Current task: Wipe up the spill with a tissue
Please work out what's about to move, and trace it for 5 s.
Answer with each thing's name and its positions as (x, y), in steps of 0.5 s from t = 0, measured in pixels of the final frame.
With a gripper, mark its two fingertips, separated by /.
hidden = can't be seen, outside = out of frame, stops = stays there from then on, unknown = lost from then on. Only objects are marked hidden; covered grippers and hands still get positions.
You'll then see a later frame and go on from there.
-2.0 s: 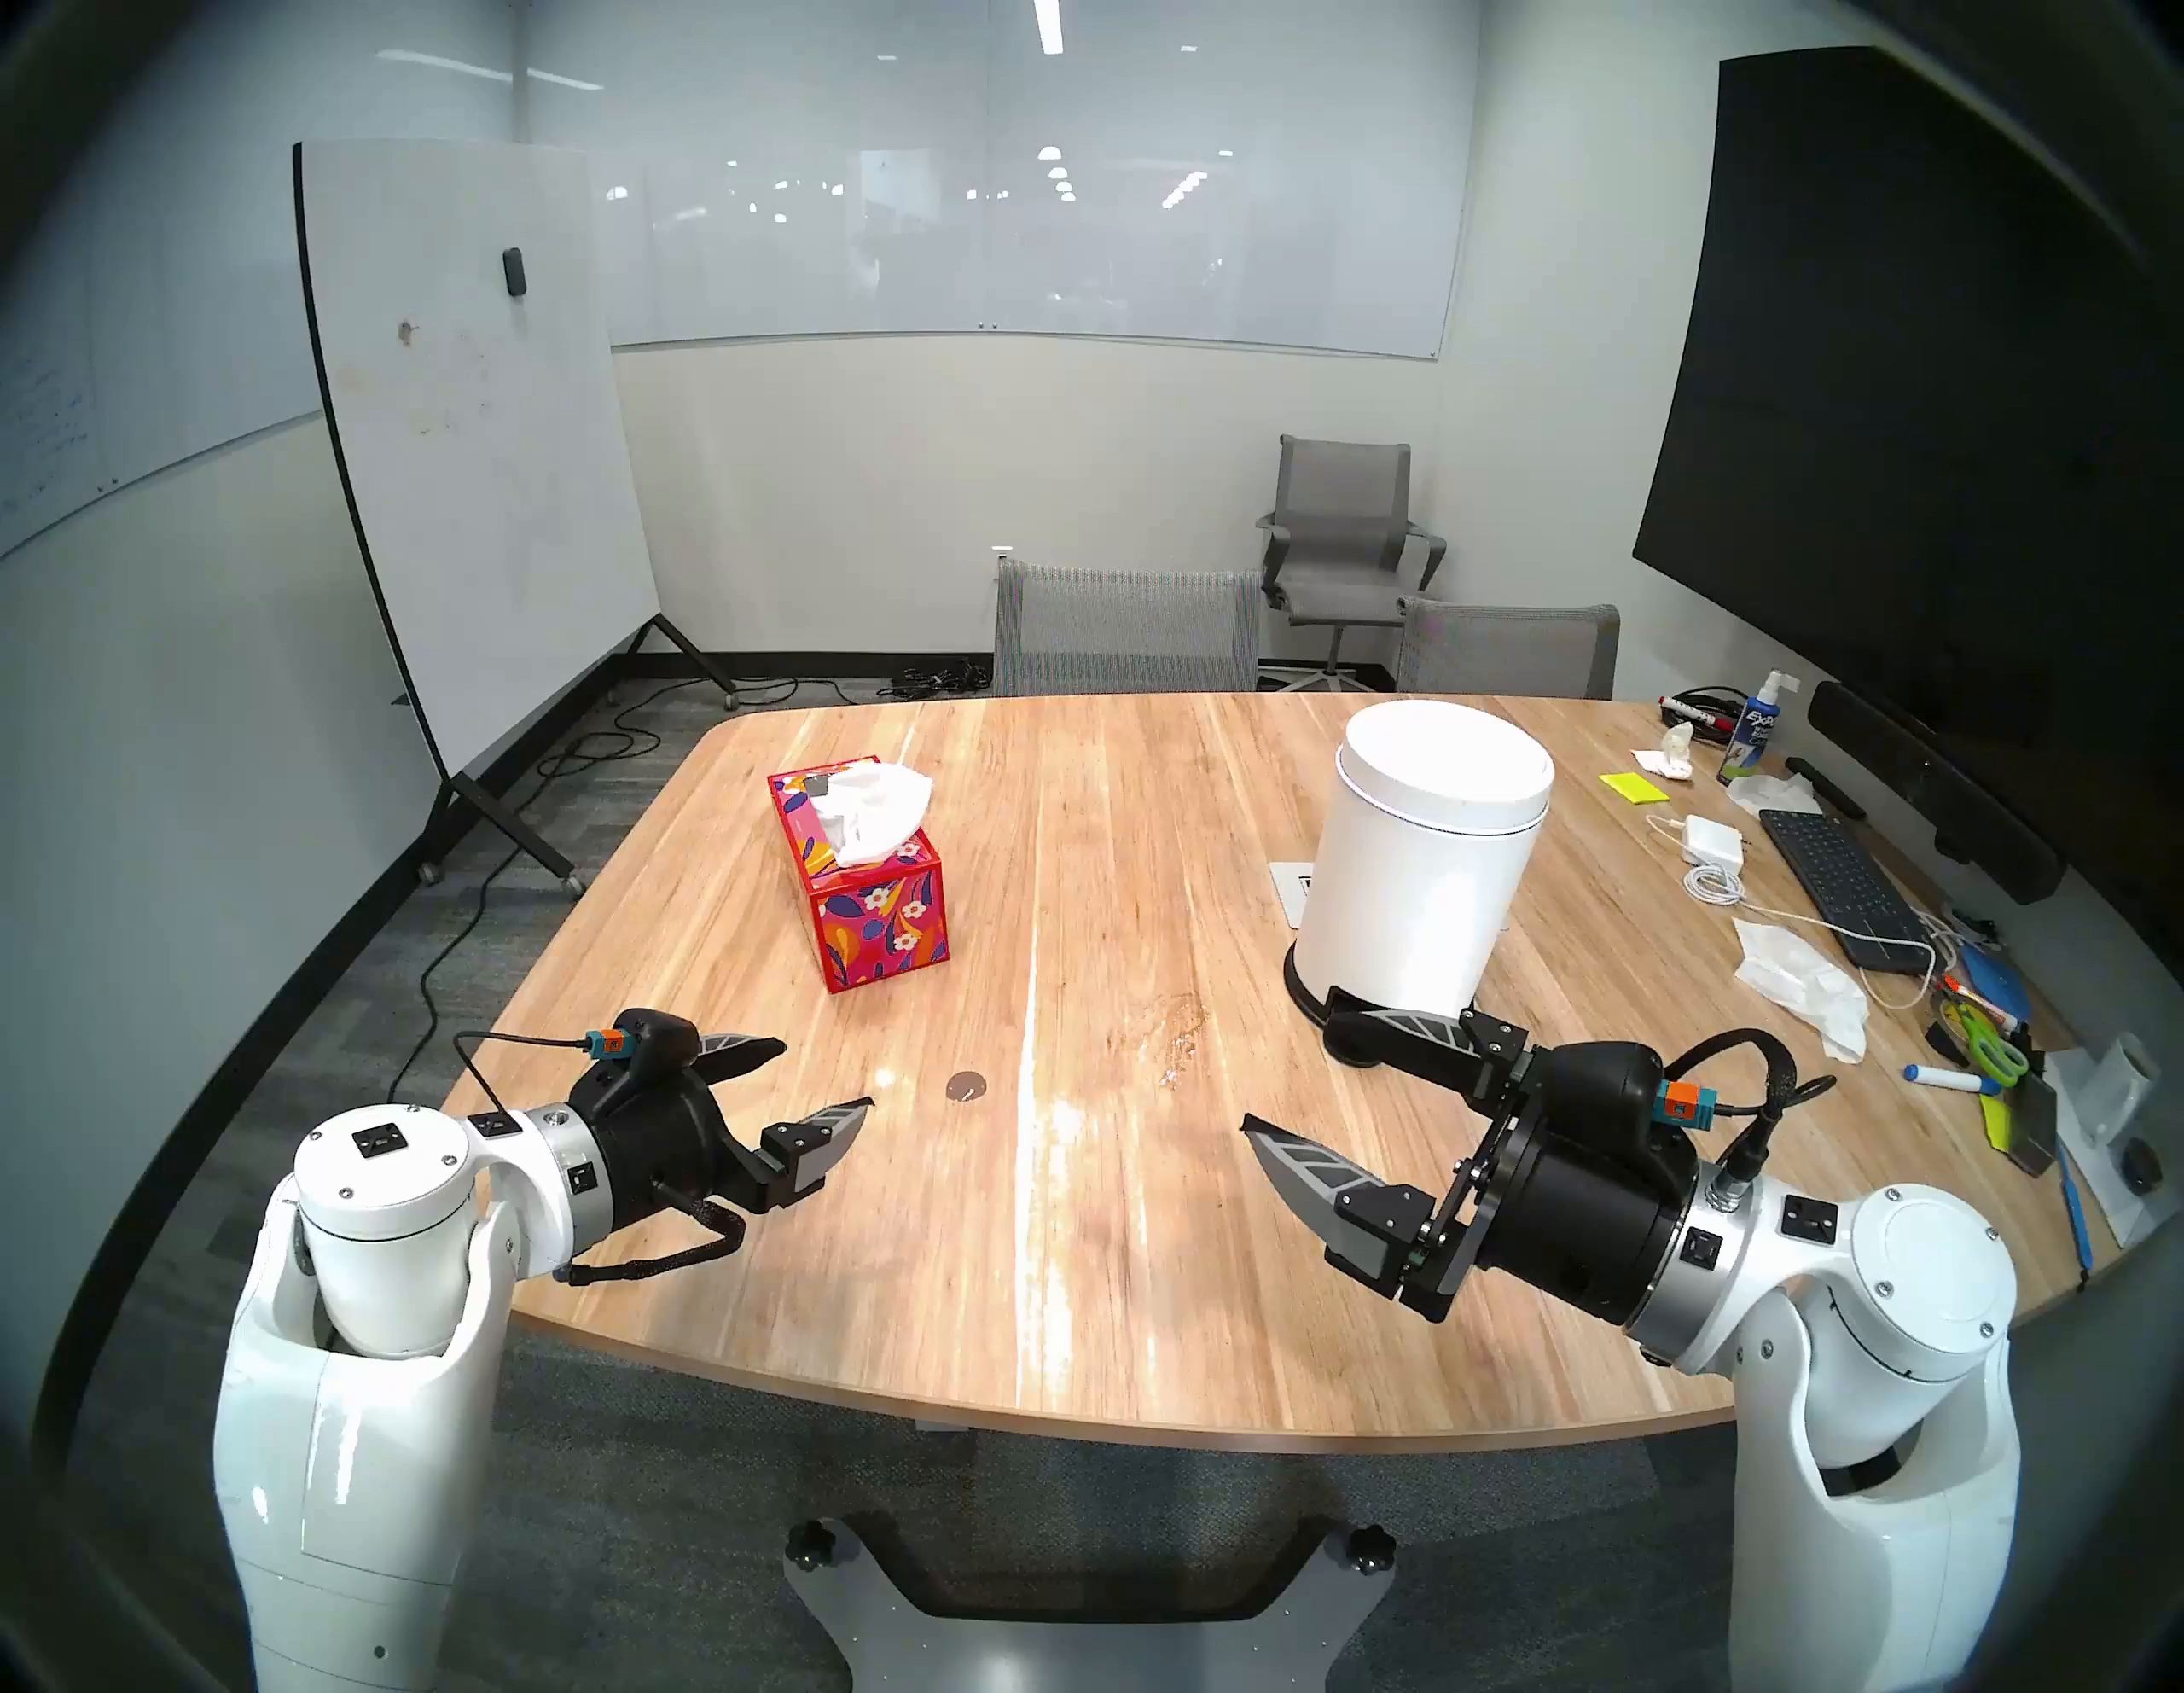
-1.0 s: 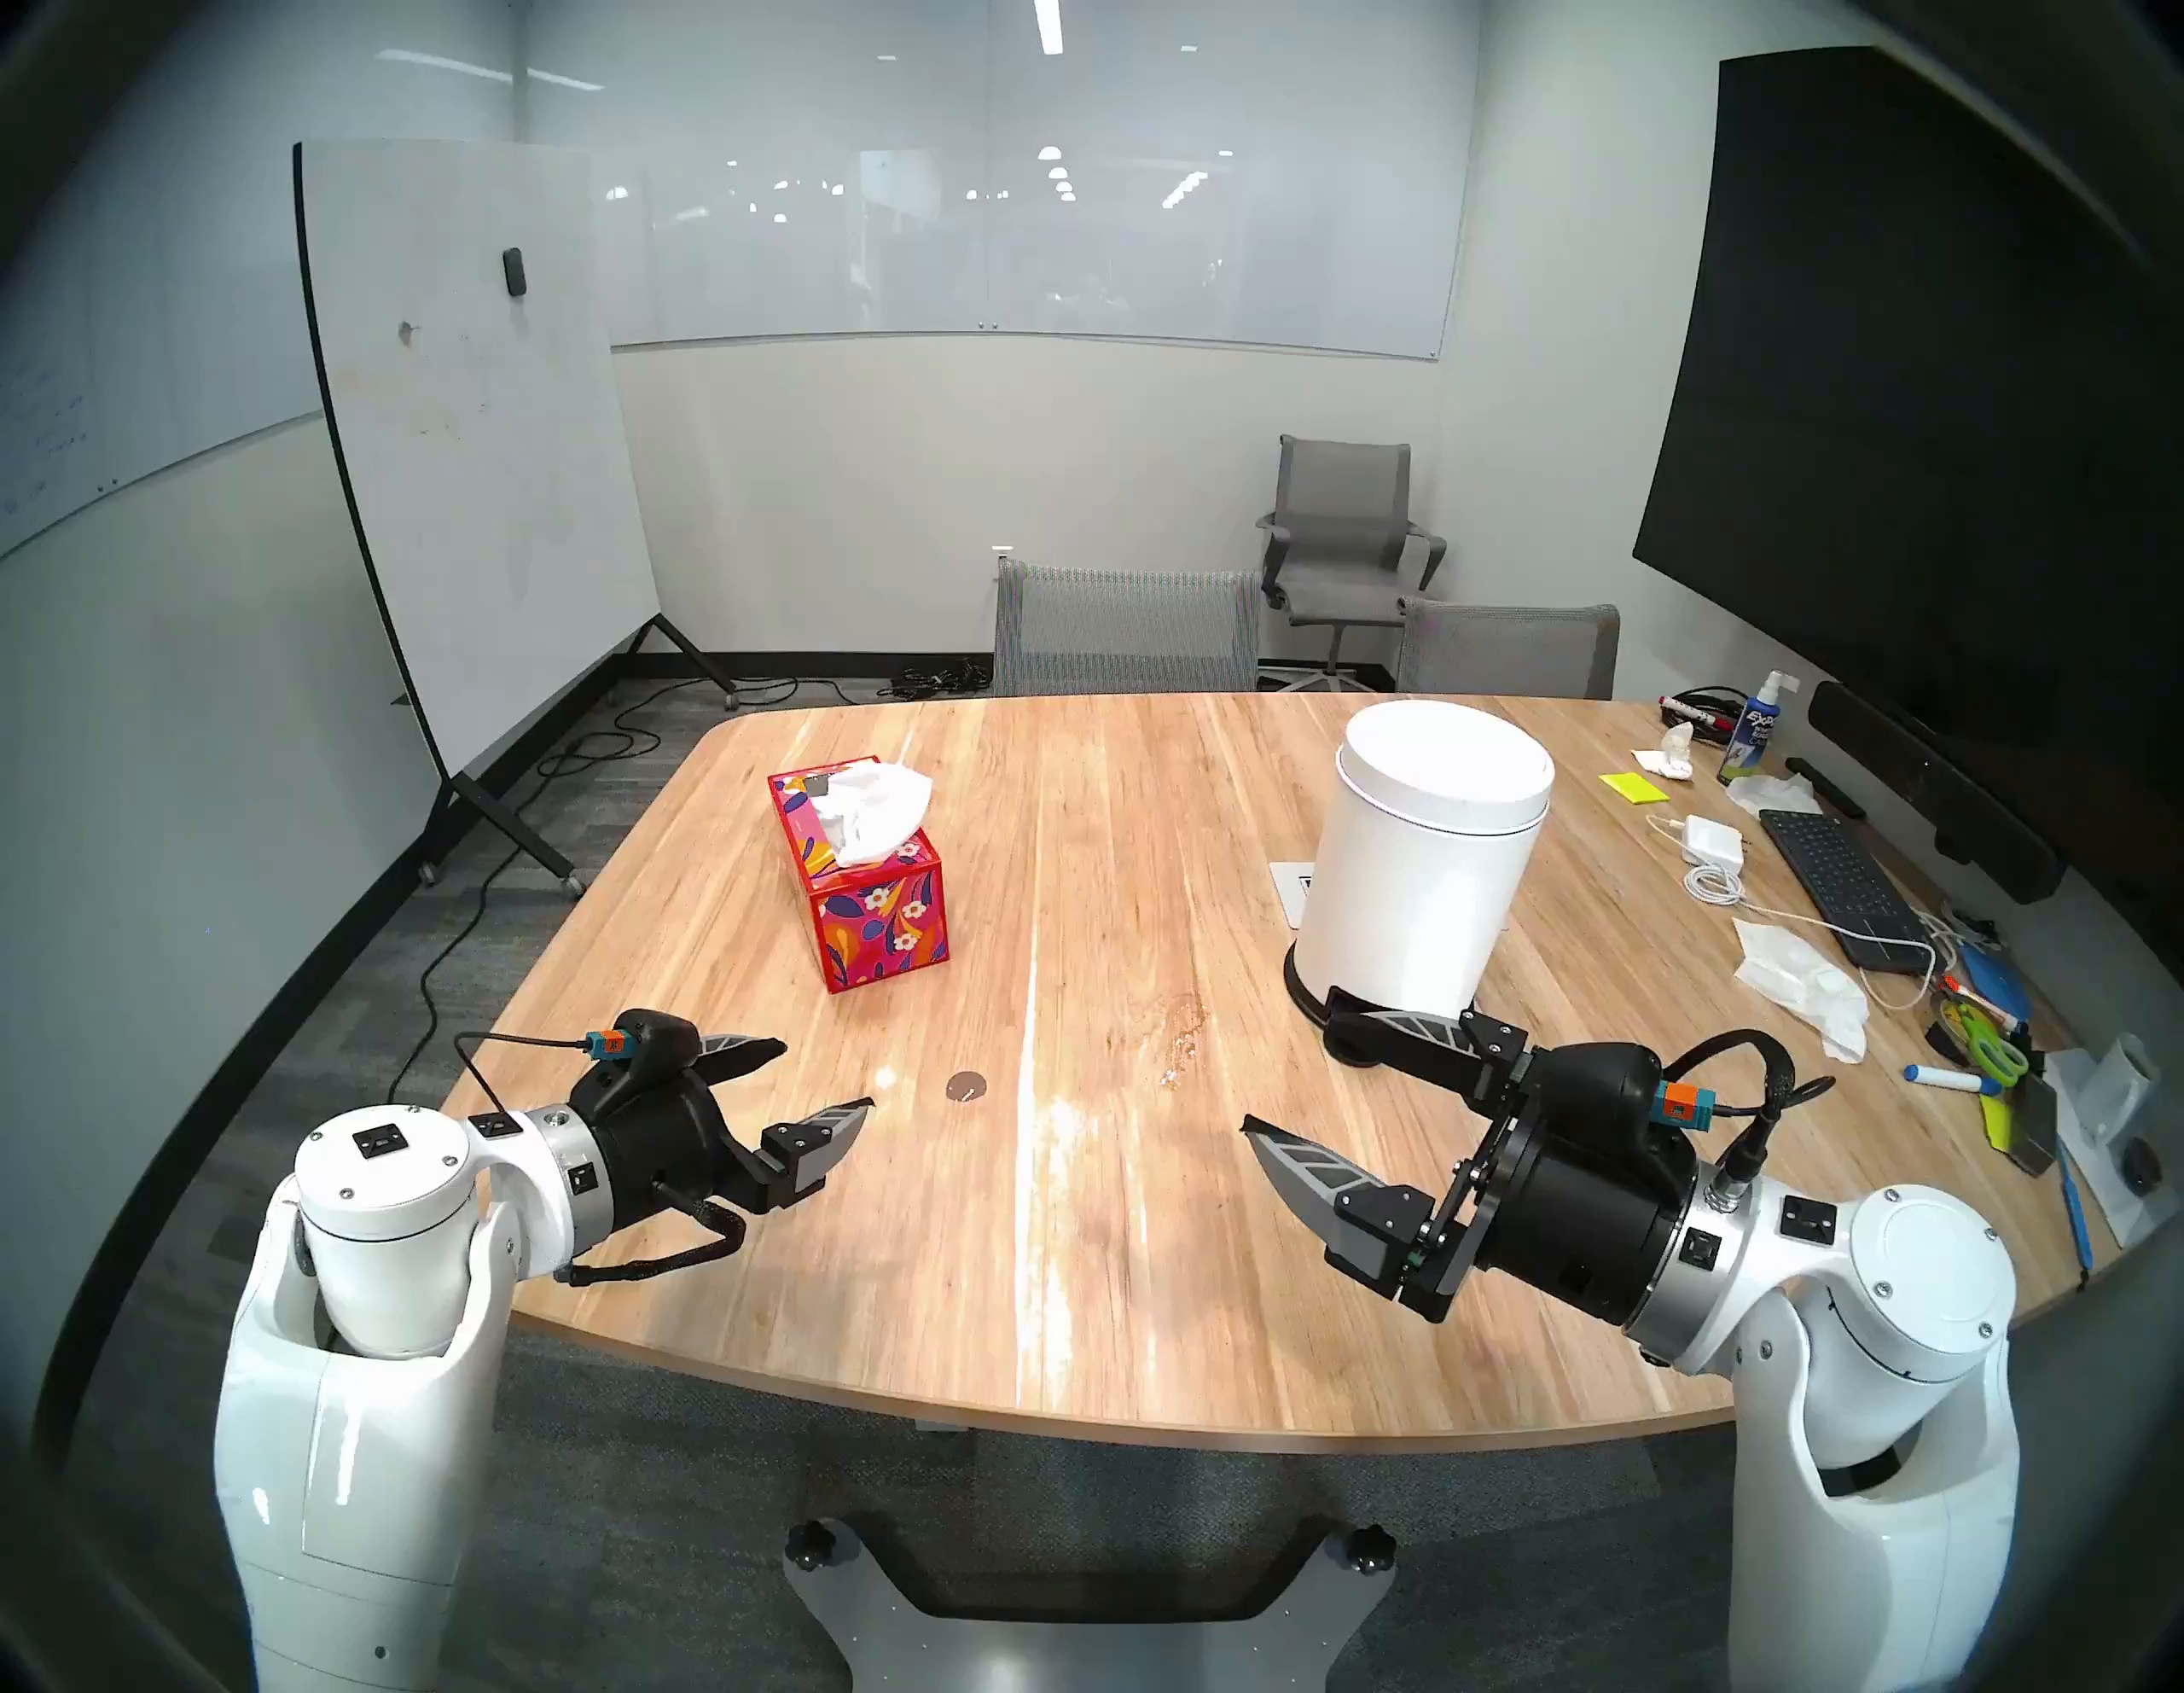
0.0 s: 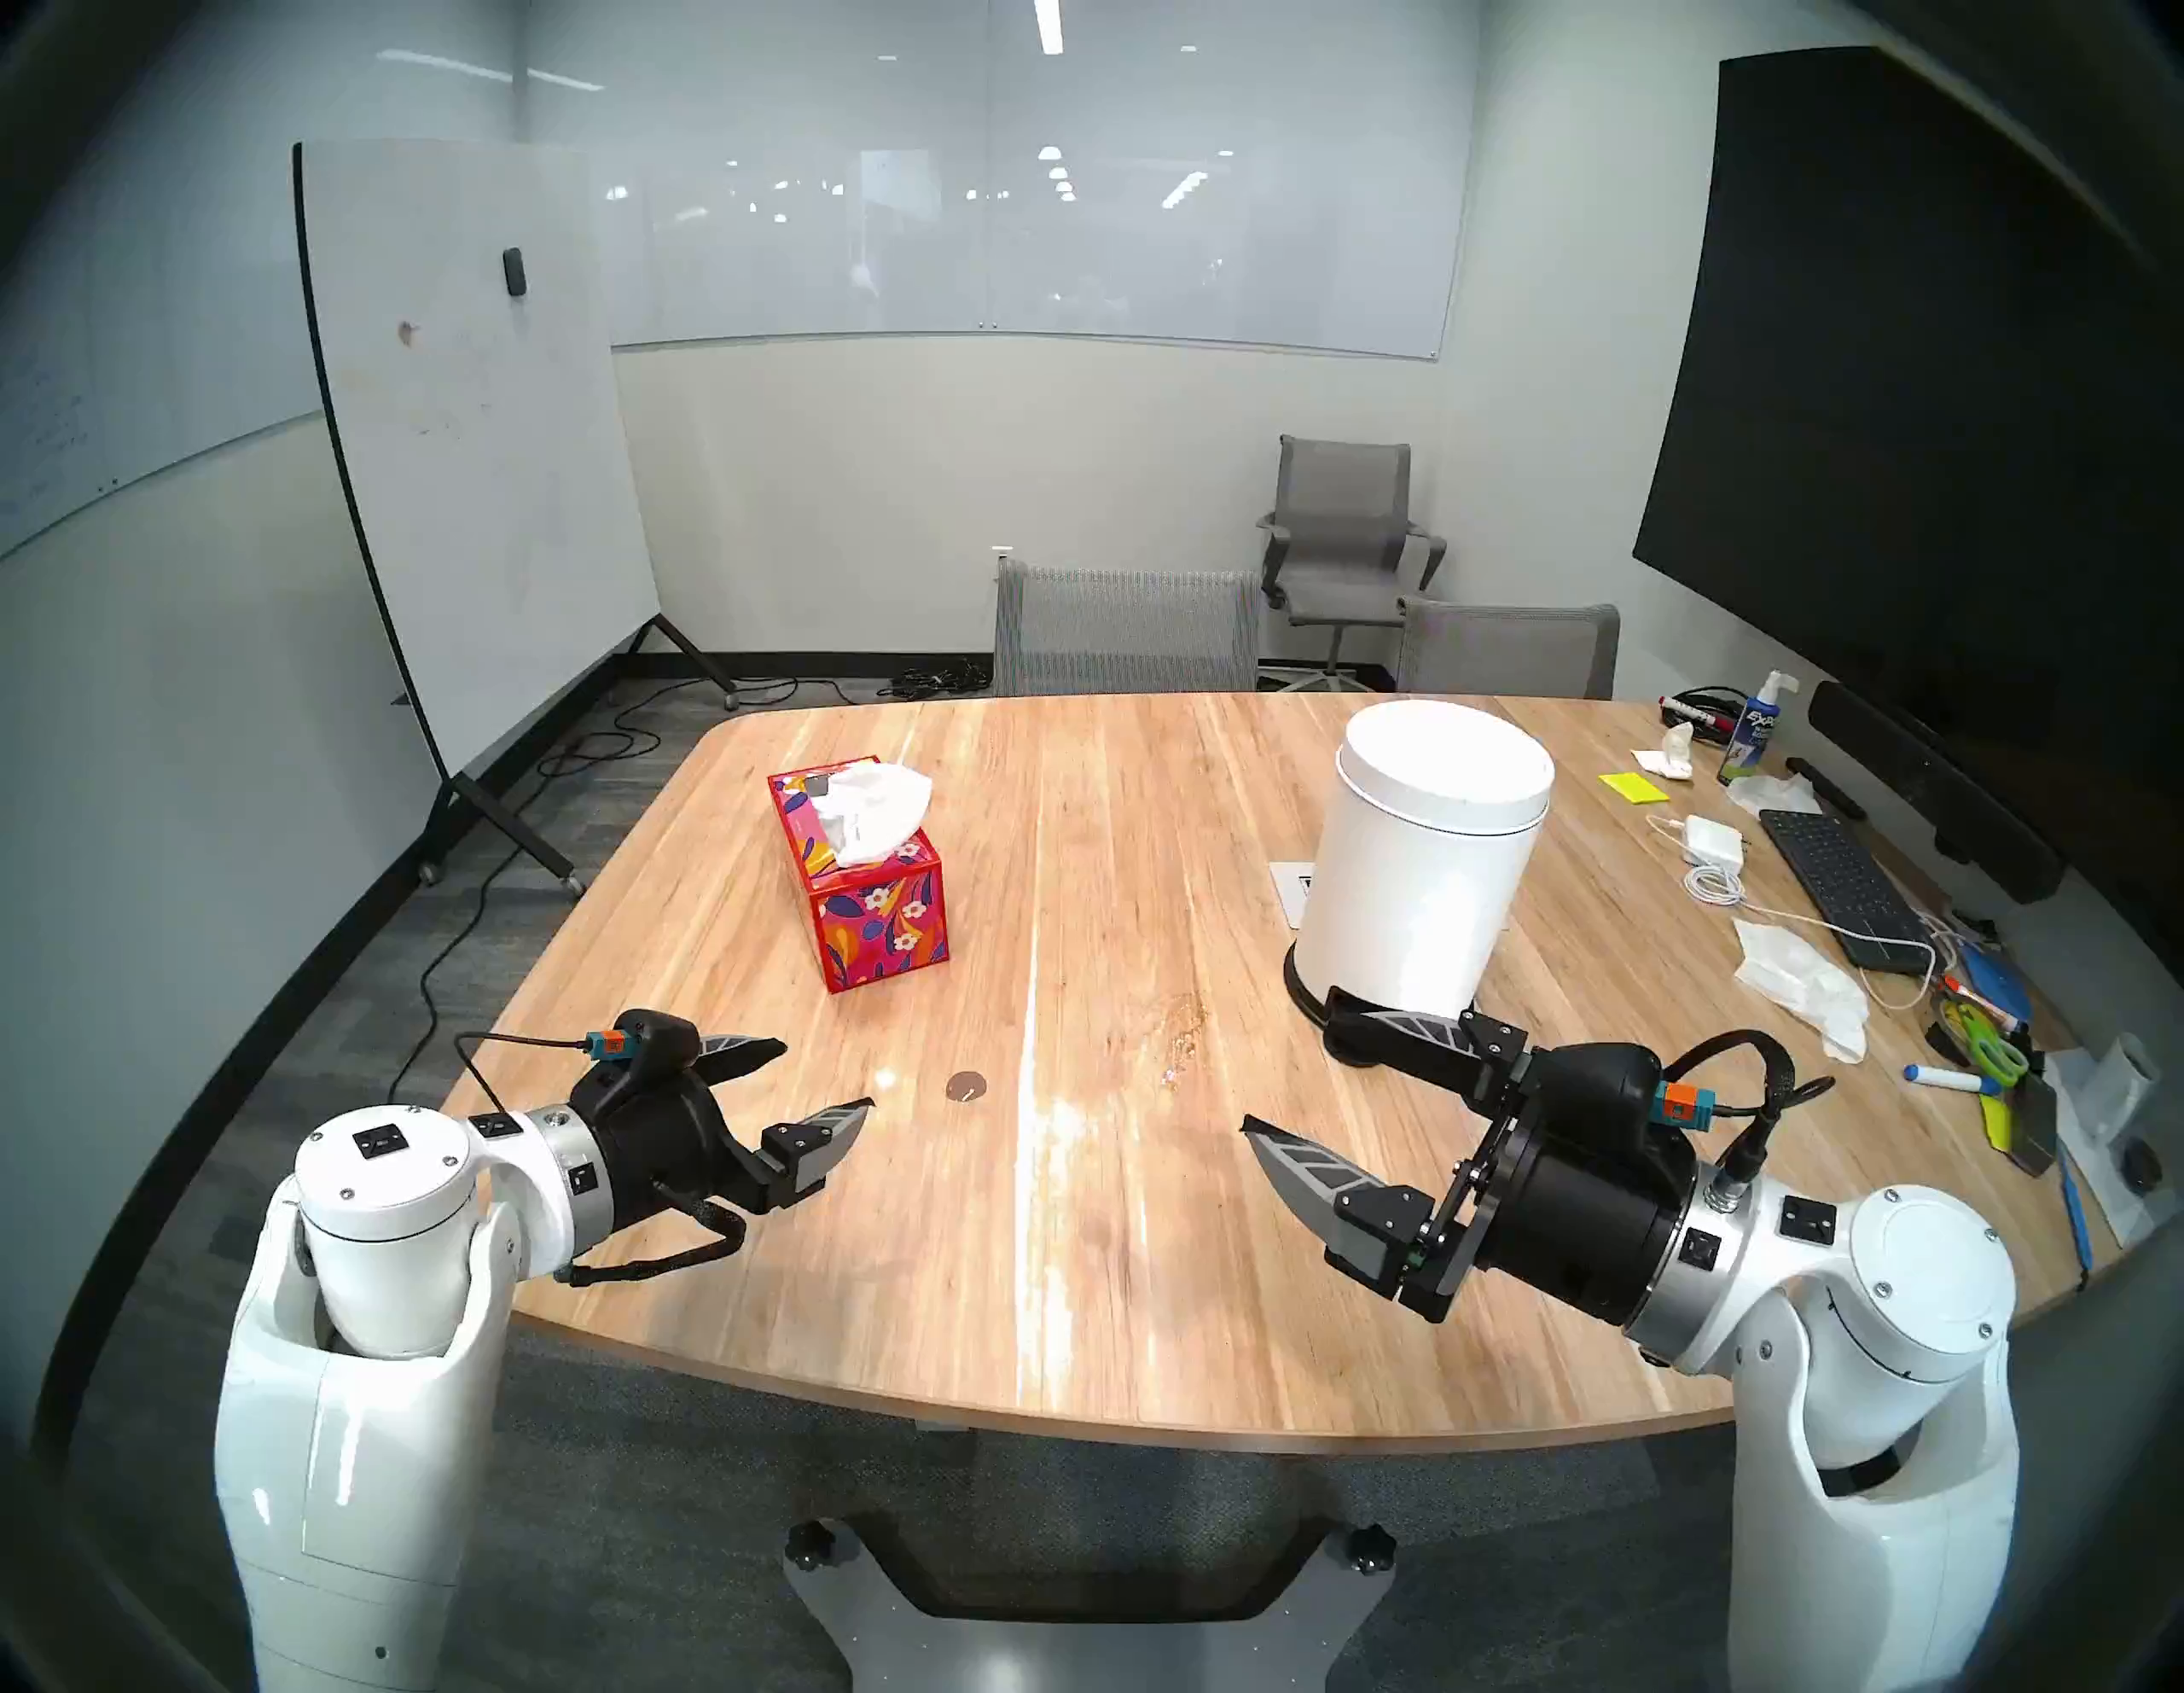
robot's left gripper: (790, 1044)/(869, 1095) (795, 1042)/(873, 1089) (810, 1023)/(890, 1064) (808, 964)/(889, 998) (785, 905)/(865, 939) (803, 848)/(882, 886) (814, 837)/(892, 869) (827, 821)/(903, 849) stops

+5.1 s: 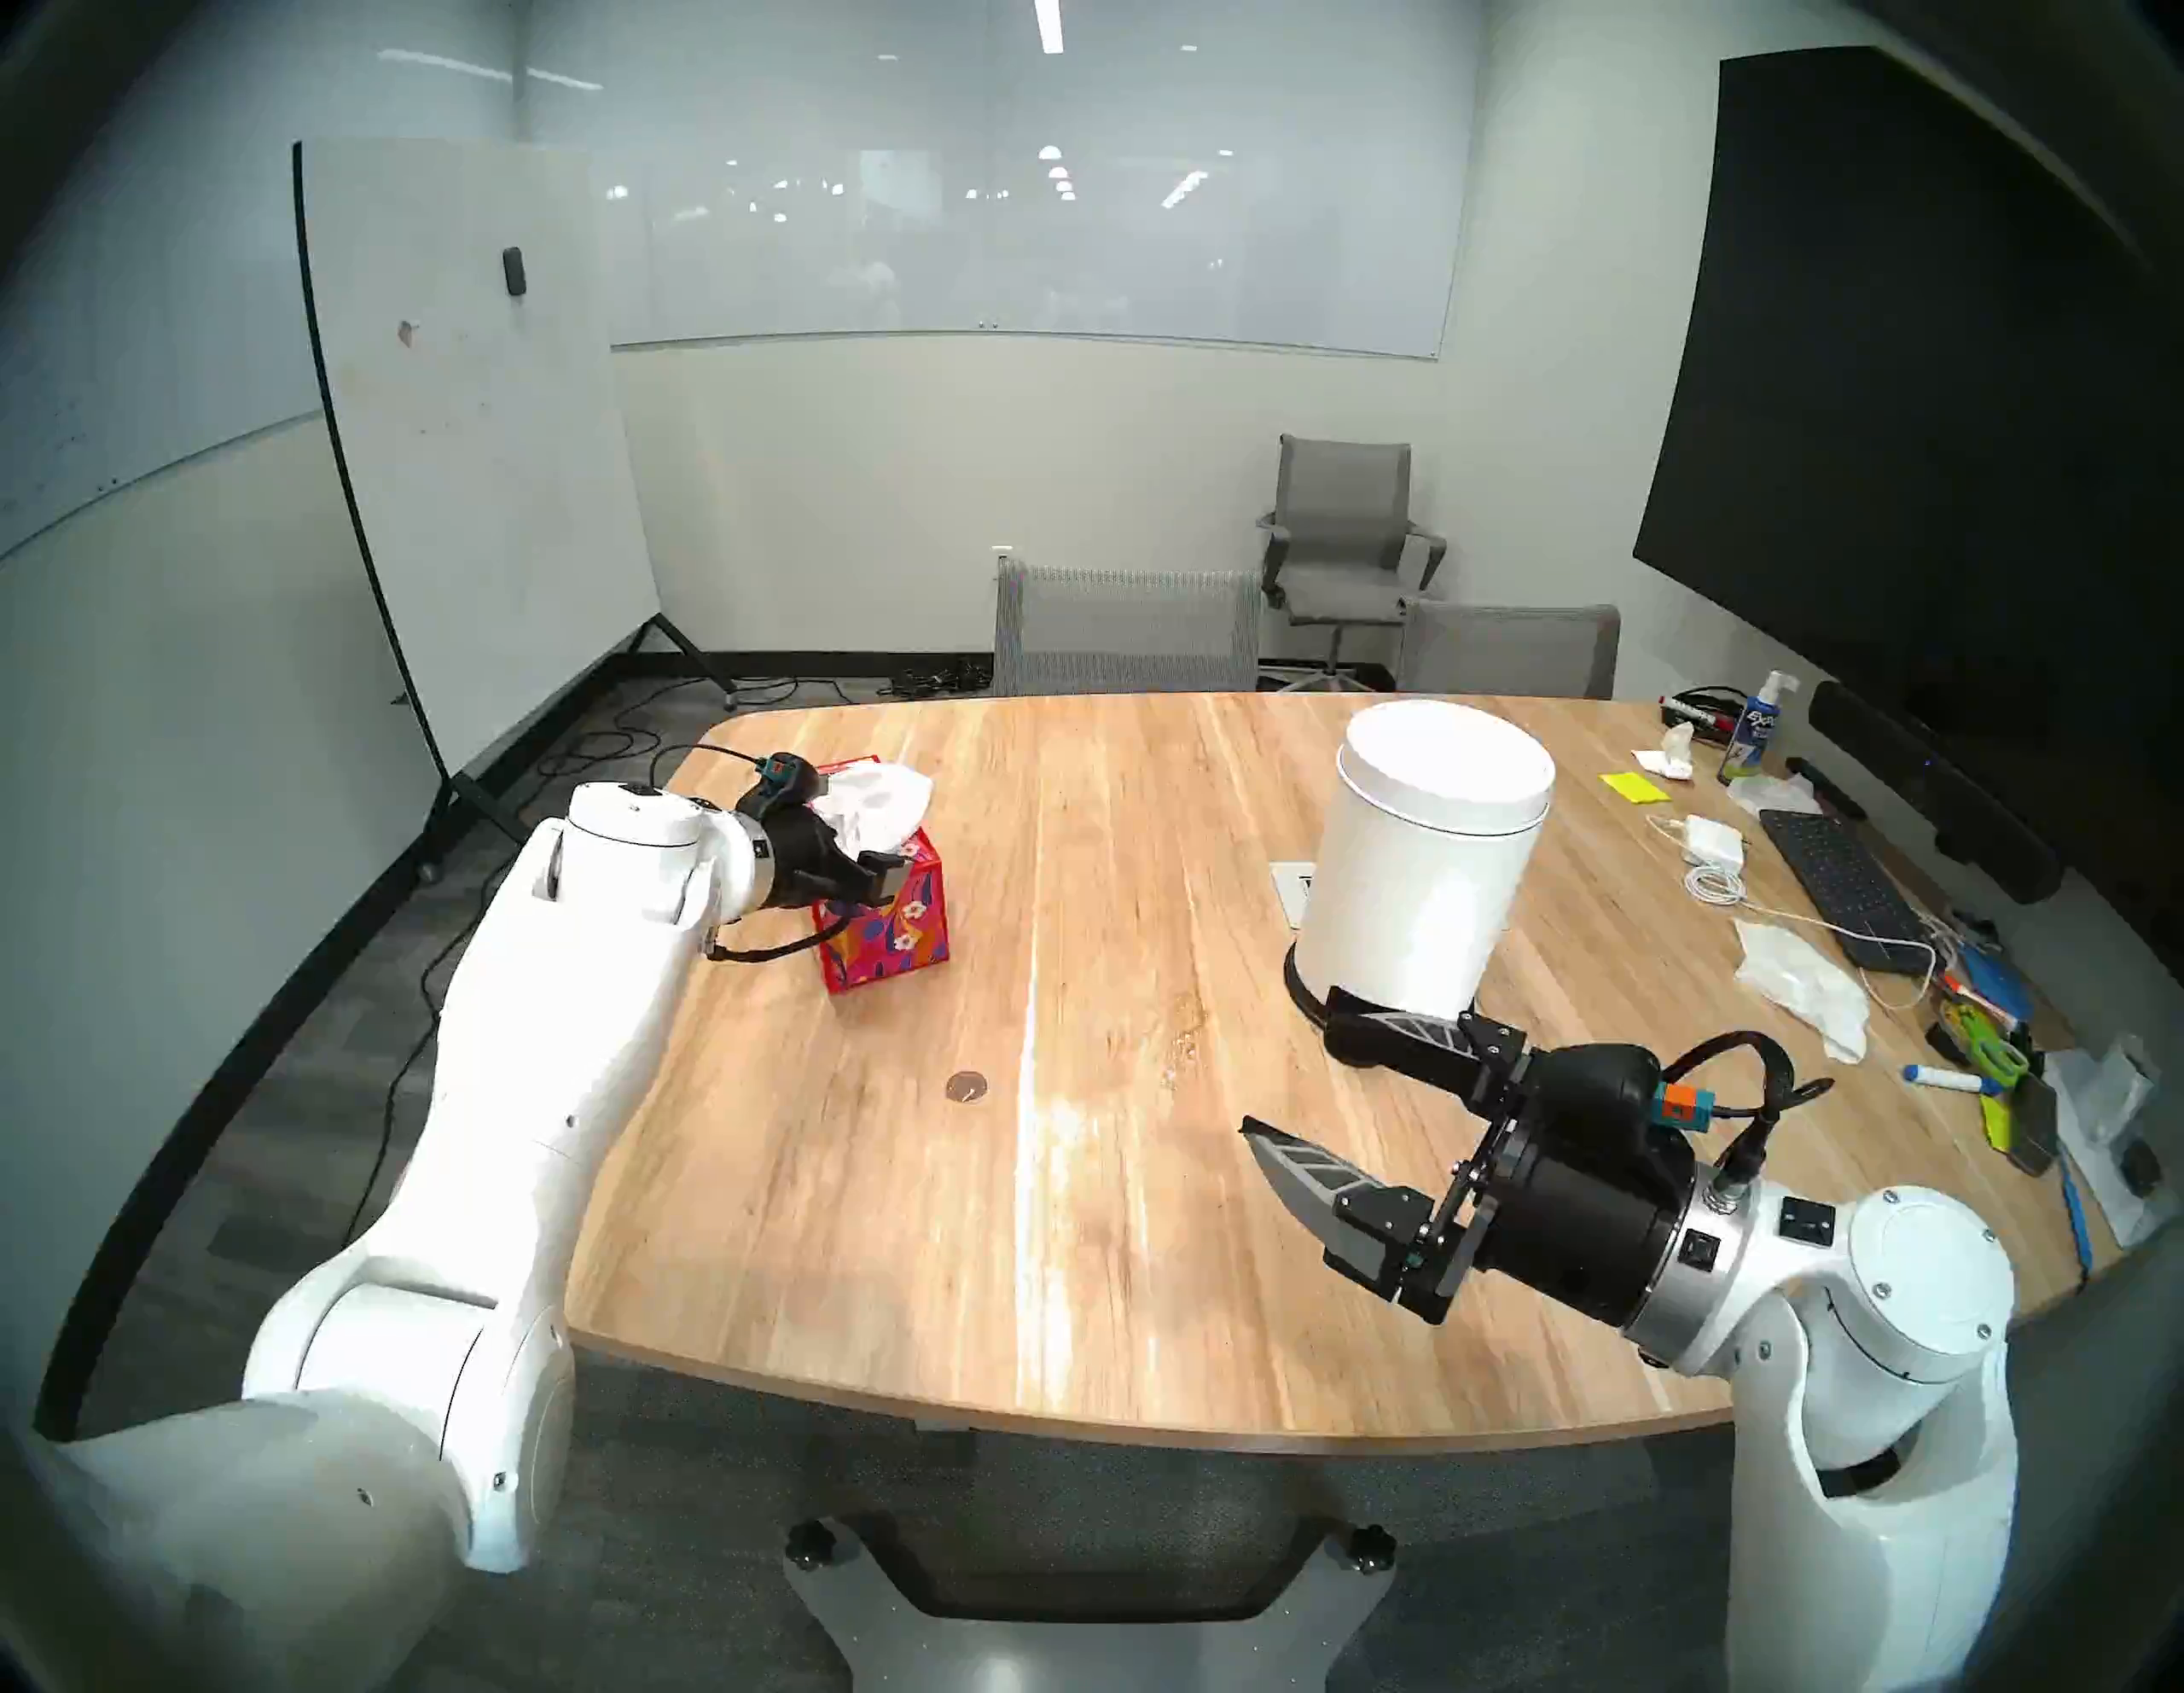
white tissue: (874, 812) (874, 812) (874, 812) (872, 812) (866, 807) (858, 797) (851, 779) (841, 744) (834, 705) (822, 715) (811, 725)
robot's left gripper: (838, 828)/(909, 856) (839, 841)/(910, 867) (844, 827)/(913, 851) (838, 828)/(908, 851) (873, 834)/(875, 834) (880, 809)/(883, 811) (870, 747)/(872, 748) (865, 653)/(868, 653) (857, 558)/(860, 558) (854, 481)/(857, 481) (817, 529)/(820, 530)

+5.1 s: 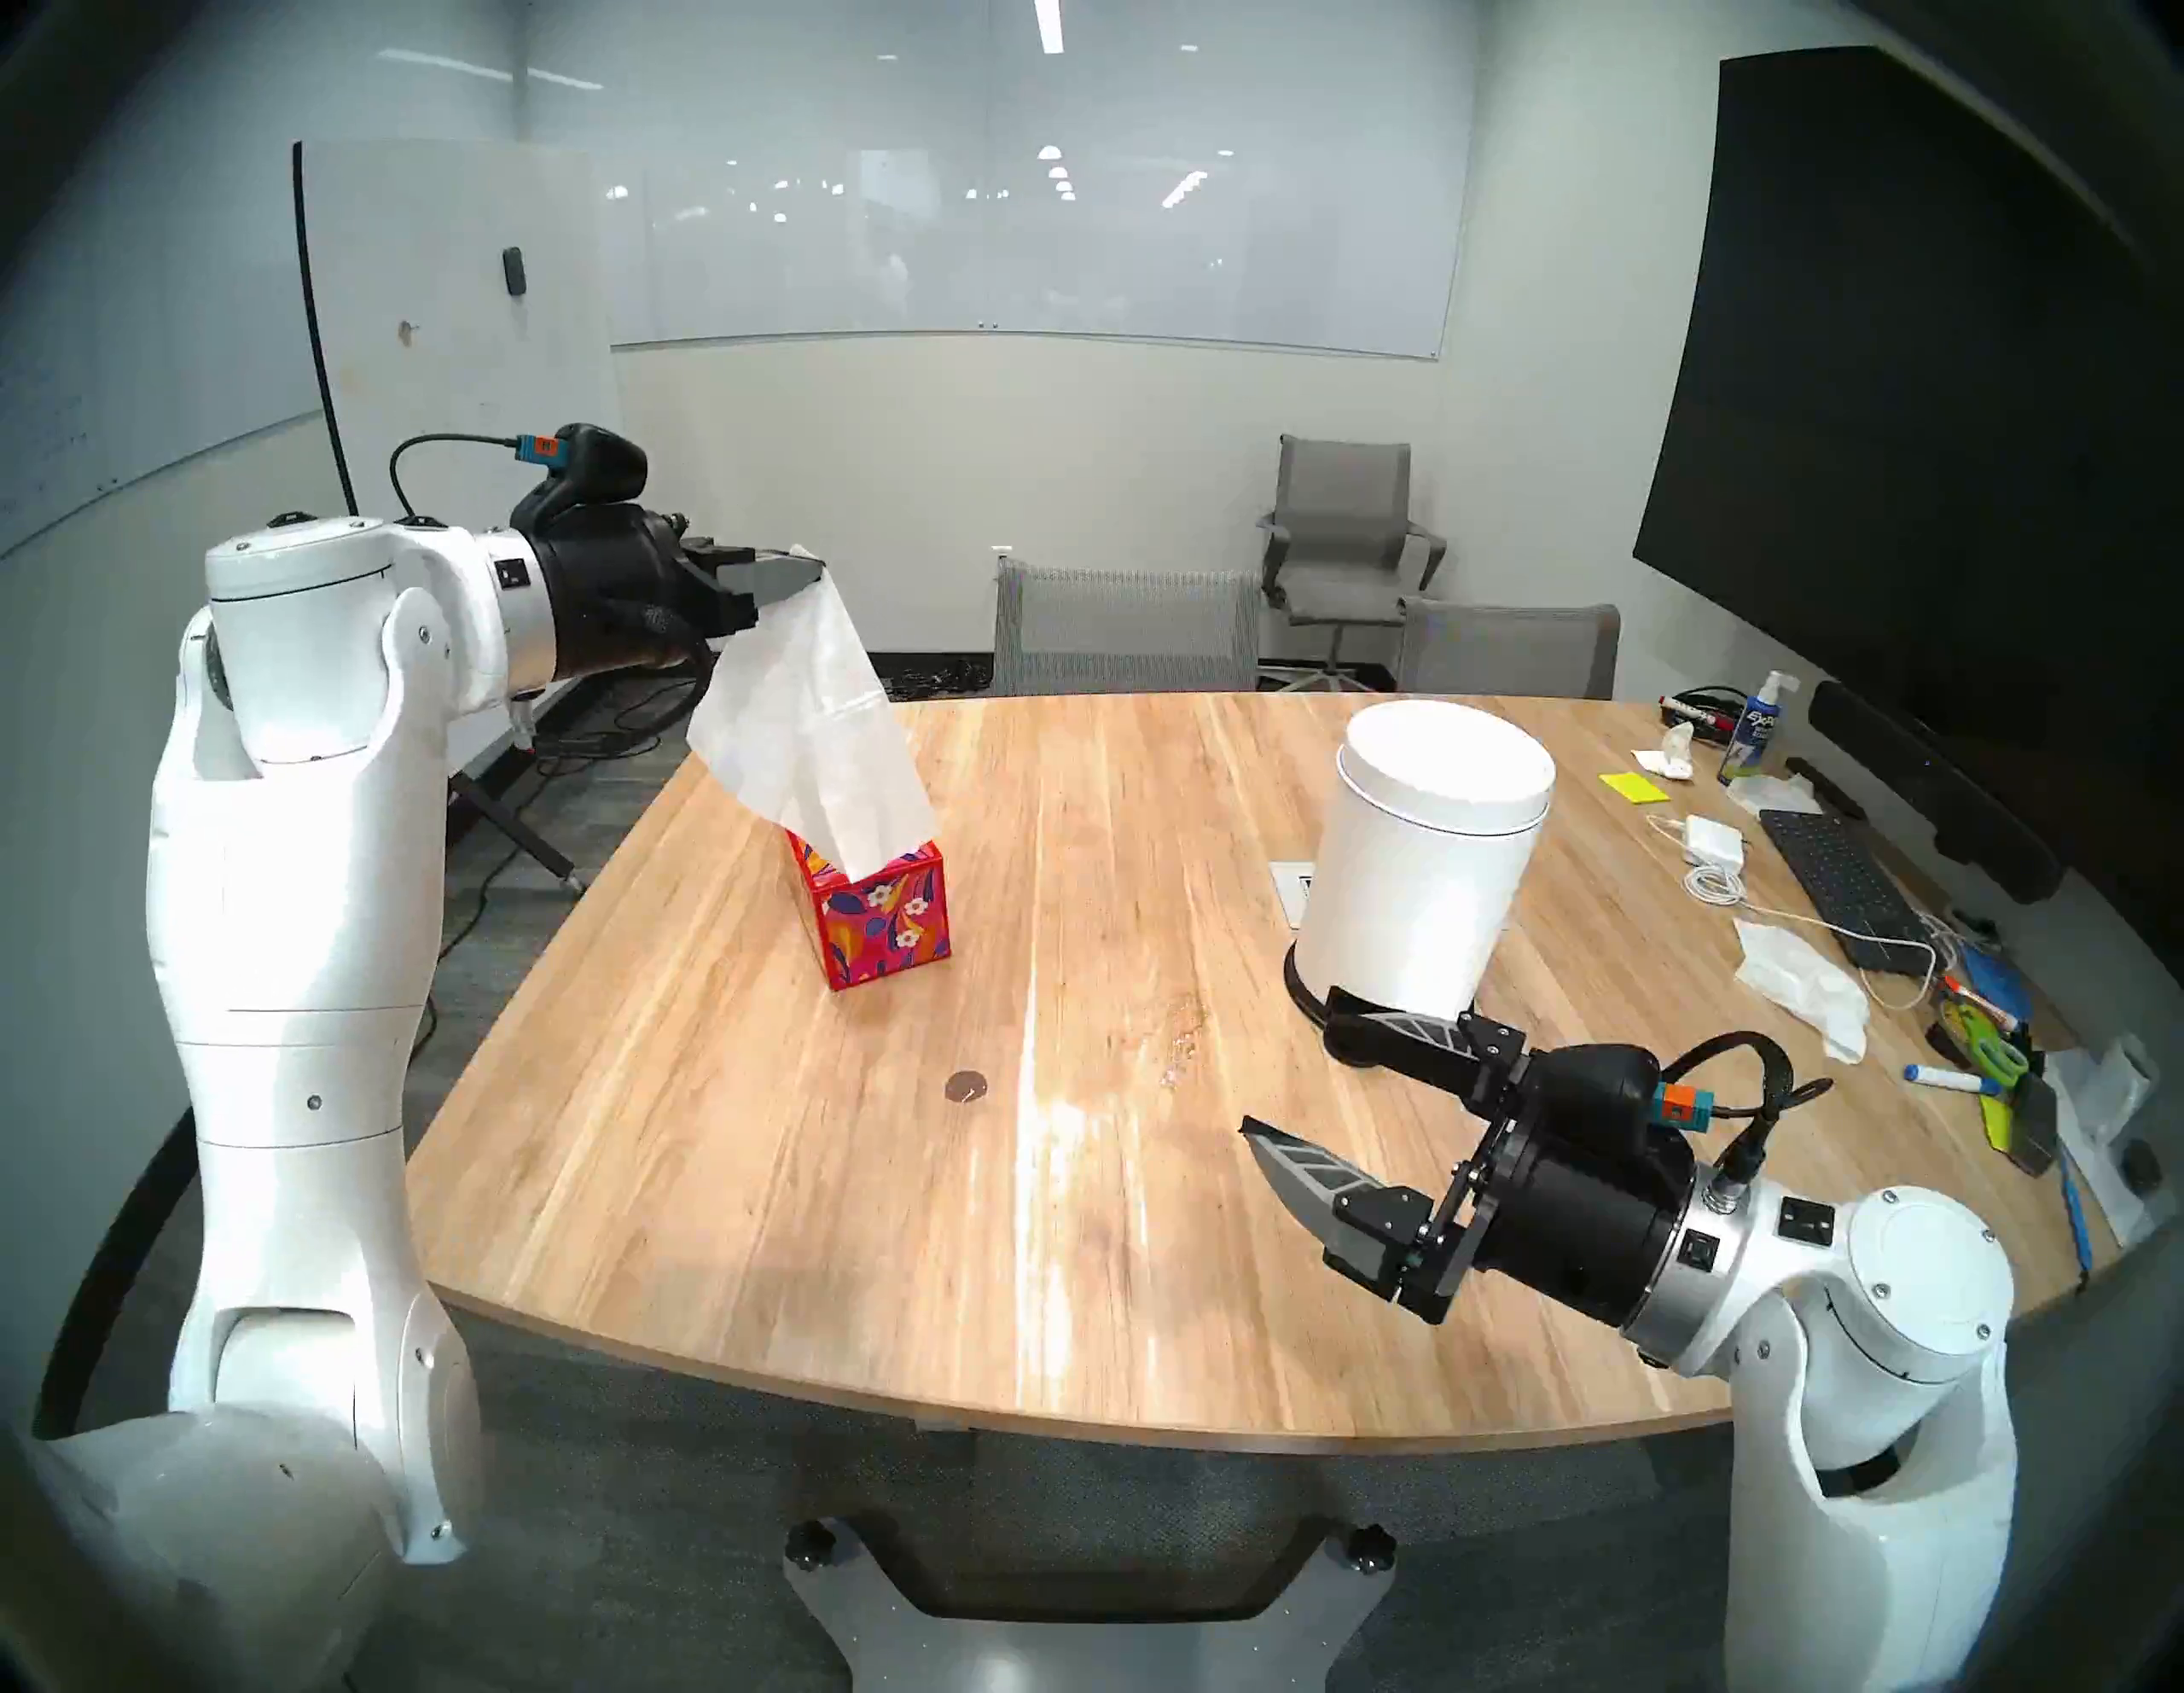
white tissue: (809, 727) (832, 830) (857, 952) (880, 1014) (891, 1024) (900, 1037) (907, 1053) (913, 1069) (944, 1084) (984, 1140) (993, 1154)
robot's left gripper: (816, 556)/(819, 557) (831, 691)/(834, 691) (864, 821)/(867, 822) (886, 892)/(889, 893) (908, 907)/(910, 908) (926, 929)/(929, 930) (938, 955)/(941, 957) (963, 986)/(966, 988) (941, 982)/(1012, 1013) (902, 919)/(981, 946) (871, 955)/(947, 992)

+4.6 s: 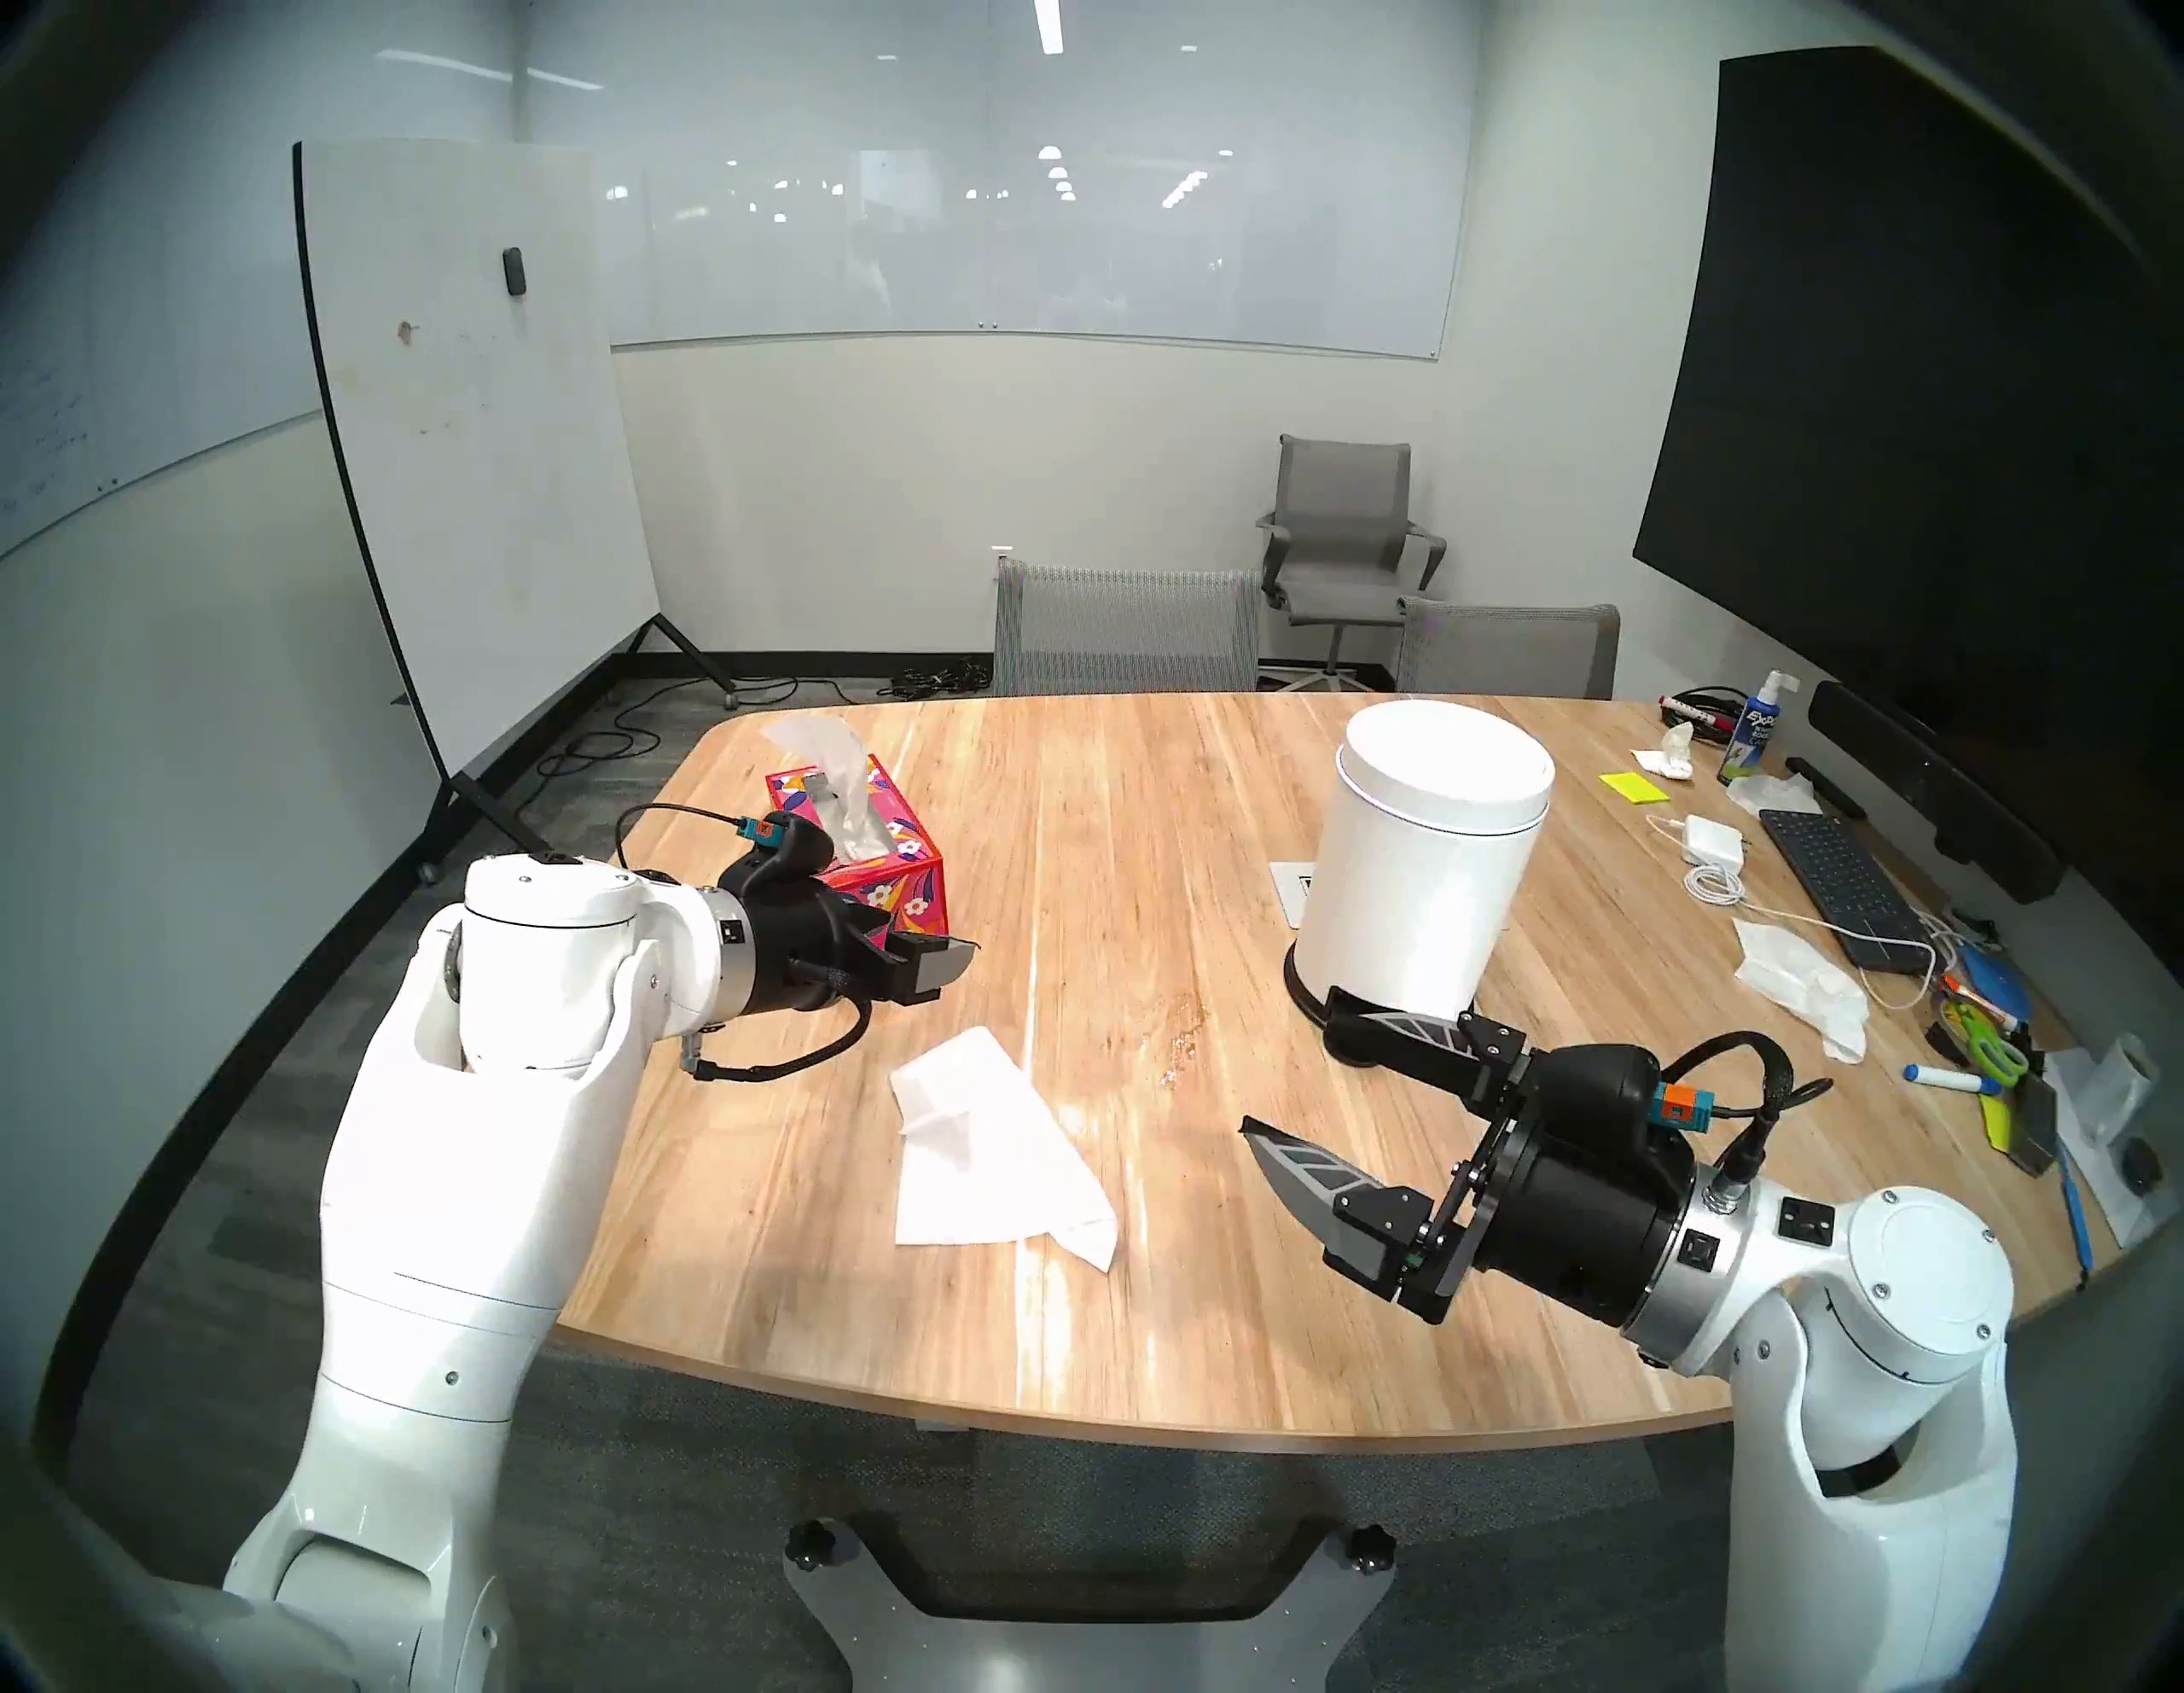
robot's left gripper: (896, 914)/(974, 942) (871, 967)/(946, 1007) (911, 1016)/(986, 1065) (929, 1038)/(1002, 1085) (967, 1044)/(1002, 1068) (957, 1074)/(996, 1101) (951, 1086)/(990, 1115) (966, 1097)/(986, 1111) (947, 1083)/(1012, 1131) (949, 1104)/(1007, 1148) (967, 1126)/(986, 1141)

